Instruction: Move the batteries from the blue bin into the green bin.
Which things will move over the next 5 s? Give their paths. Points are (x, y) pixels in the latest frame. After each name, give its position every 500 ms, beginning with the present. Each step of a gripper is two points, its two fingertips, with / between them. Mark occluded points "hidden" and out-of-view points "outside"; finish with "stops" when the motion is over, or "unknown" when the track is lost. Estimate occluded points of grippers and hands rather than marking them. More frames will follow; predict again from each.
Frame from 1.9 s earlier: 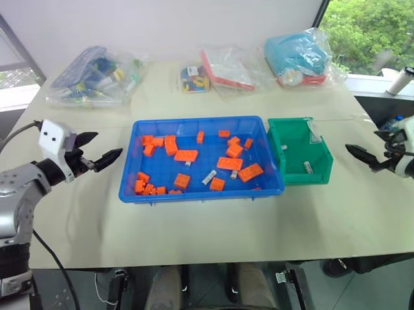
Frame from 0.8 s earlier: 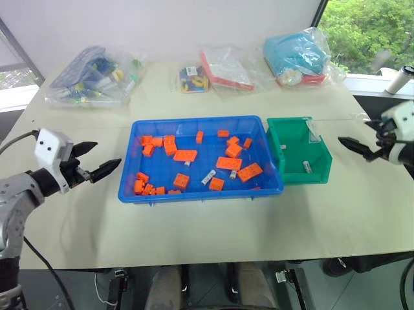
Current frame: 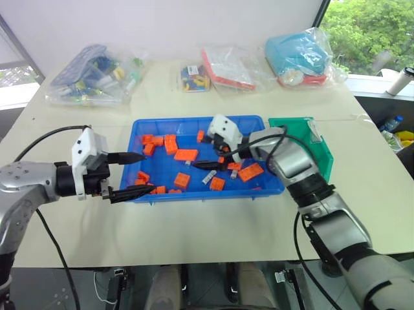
grey battery: (188, 161) (188, 161) (188, 159) (189, 156) (189, 155) (187, 160) (194, 163) (268, 137) (287, 149) hidden hidden
long orange brick: (186, 156) (186, 156) (172, 159) (159, 162) (151, 164) stops
left gripper: (146, 157)/(157, 187) (144, 158)/(156, 186) (146, 156)/(158, 184) (148, 154)/(160, 182) (151, 153)/(163, 182) (151, 154)/(164, 183) (151, 149)/(164, 177) (165, 144)/(177, 172) (169, 141)/(182, 168) (168, 145)/(180, 173) (162, 146)/(176, 173)
right gripper: (200, 140)/(191, 164) (195, 143)/(186, 165) (194, 144)/(184, 164) (192, 145)/(181, 163) (192, 150)/(177, 163) (185, 154)/(180, 158) (188, 156)/(184, 158) (261, 128)/(257, 129) (287, 115)/(273, 121) (220, 138)/(216, 157) (201, 153)/(204, 174)

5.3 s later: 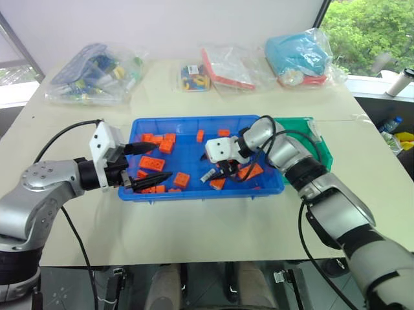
grey battery: (208, 175) (205, 162) (246, 157) (298, 157) (290, 155) hidden hidden hidden hidden hidden hidden
grey battery: (234, 173) (234, 173) (234, 173) (234, 173) (234, 173) (234, 173) (234, 173) (235, 170) (237, 168) (239, 163) (243, 155)
long orange brick: (230, 163) (230, 163) (230, 163) (230, 163) (231, 163) (231, 163) (227, 163) (208, 162) (189, 162) (186, 161) (186, 161)
long orange brick: (250, 172) (250, 172) (250, 172) (250, 172) (250, 172) (250, 172) (250, 172) (250, 172) (250, 172) (253, 165) (251, 158)
left gripper: (158, 145)/(173, 173) (162, 146)/(175, 173) (172, 147)/(183, 174) (183, 148)/(192, 175) (183, 149)/(191, 176) (178, 147)/(189, 175) (176, 143)/(187, 172) (176, 143)/(187, 171) (175, 143)/(186, 171) (176, 142)/(187, 171) (179, 141)/(189, 170)
right gripper: (200, 160)/(206, 181) (201, 156)/(202, 166) (248, 142)/(241, 151) (295, 127)/(280, 142) (247, 137)/(237, 157) (240, 150)/(227, 170) (238, 155)/(227, 169) (239, 156)/(226, 169) (240, 157)/(225, 169) (239, 155)/(228, 164) (236, 146)/(234, 154)

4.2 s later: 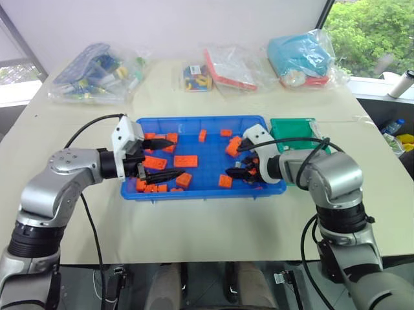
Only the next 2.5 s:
grey battery: (237, 167) (240, 160) (244, 152) (274, 133) hidden hidden
long orange brick: (254, 170) (252, 162) (250, 155) (252, 150) stops
left gripper: (175, 143)/(186, 171) (178, 142)/(188, 171) (181, 141)/(190, 170) (183, 141)/(192, 171) (169, 142)/(179, 172) (135, 138)/(143, 165)
right gripper: (241, 161)/(225, 170) (238, 152)/(231, 160) (235, 143)/(236, 150) (267, 122)/(270, 129) (309, 128)/(292, 139) (346, 144)/(337, 161)

